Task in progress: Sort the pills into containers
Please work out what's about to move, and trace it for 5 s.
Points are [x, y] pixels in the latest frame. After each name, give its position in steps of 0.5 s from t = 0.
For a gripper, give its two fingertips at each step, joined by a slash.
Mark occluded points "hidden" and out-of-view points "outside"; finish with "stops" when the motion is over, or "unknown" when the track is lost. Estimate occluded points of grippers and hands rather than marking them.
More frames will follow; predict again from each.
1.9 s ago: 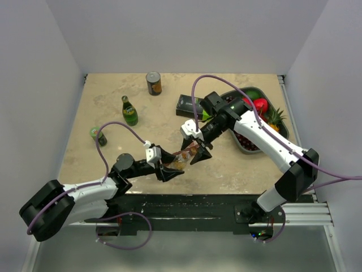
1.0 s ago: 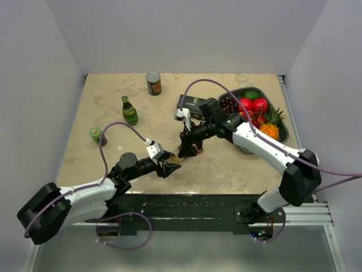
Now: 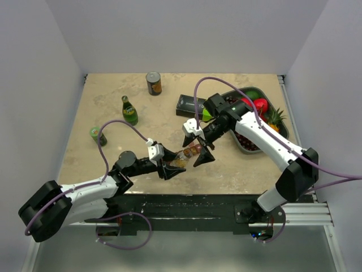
clear pill bottle with yellow pills: [181, 159] [182, 159] [179, 156] [181, 156] [186, 162] [185, 161] [181, 159] [180, 161] [184, 167] [186, 168] [181, 162]
robot's left gripper: [183, 158]/[186, 169] [184, 158]/[187, 169] [178, 149]/[185, 158] [183, 152]/[188, 162] [188, 161]/[190, 173] [186, 159]/[189, 170] [177, 152]/[183, 161] [182, 160]/[186, 170] [187, 166]/[189, 177] [188, 168]/[190, 179] [181, 158]/[186, 167]
robot's right gripper: [194, 165]/[183, 147] [188, 162]/[183, 151] [179, 149]/[181, 143] [189, 138]/[189, 119] [197, 166]/[186, 148] [191, 160]/[188, 152] [179, 156]/[180, 143] [196, 159]/[189, 138] [201, 171]/[188, 151] [194, 174]/[184, 161] [181, 159]/[179, 152]

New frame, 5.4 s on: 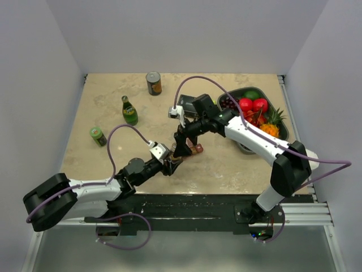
clear pill bottle with yellow pills: [176, 156] [183, 166] [184, 169] [181, 166] [178, 161] [174, 156] [180, 164] [181, 165] [178, 162] [176, 158] [176, 157]
robot's left gripper: [175, 151]/[183, 159] [186, 164]/[189, 175] [188, 168]/[189, 179] [188, 167]/[189, 178] [178, 153]/[185, 161] [174, 151]/[182, 159] [185, 162]/[188, 173] [185, 164]/[188, 175] [178, 159]/[184, 168] [176, 156]/[183, 164] [177, 155]/[183, 163]
robot's right gripper: [174, 155]/[177, 140] [195, 163]/[185, 144] [191, 172]/[183, 161] [185, 170]/[181, 162] [171, 155]/[172, 147] [171, 151]/[173, 135] [189, 171]/[177, 153] [182, 168]/[176, 158] [174, 160]/[173, 152] stops

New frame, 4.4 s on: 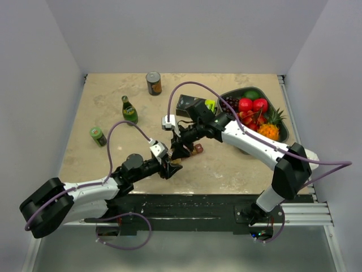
clear pill bottle with yellow pills: [176, 158] [176, 157] [180, 156] [201, 148] [230, 149] [233, 150] stops
robot's left gripper: [176, 157]/[182, 165] [177, 155]/[183, 163] [176, 153]/[184, 164] [174, 146]/[185, 162] [171, 138]/[181, 156] [169, 146]/[175, 166] [173, 154]/[176, 172] [173, 150]/[176, 166] [176, 153]/[177, 161] stops
robot's right gripper: [172, 158]/[171, 149] [171, 159]/[171, 150] [174, 156]/[173, 148] [199, 147]/[201, 138] [224, 148]/[228, 141] [225, 153]/[232, 140] [216, 141]/[221, 124] [206, 149]/[209, 133] [205, 150]/[208, 134] [198, 140]/[201, 135] [194, 136]/[195, 135]

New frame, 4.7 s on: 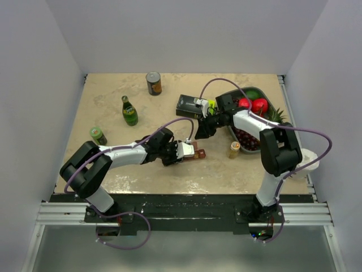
robot's right gripper: [195, 138]/[196, 136] [195, 138]/[195, 138] [194, 141]/[194, 141] [195, 145]/[196, 145] [193, 145]/[195, 141] [192, 141]/[194, 137] [194, 144]/[195, 141] [196, 148]/[197, 145] [197, 154]/[198, 151] [197, 153]/[198, 153] [195, 154]/[195, 154]

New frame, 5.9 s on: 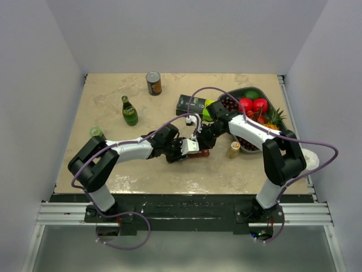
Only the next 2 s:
robot's left gripper: [180, 152]/[181, 160] [180, 152]/[181, 160] [178, 149]/[181, 162] [173, 130]/[181, 147] [147, 114]/[164, 130]
robot's right gripper: [199, 149]/[199, 149] [198, 152]/[198, 152] [208, 139]/[208, 138] [216, 123]/[225, 107] [232, 95]/[254, 87]

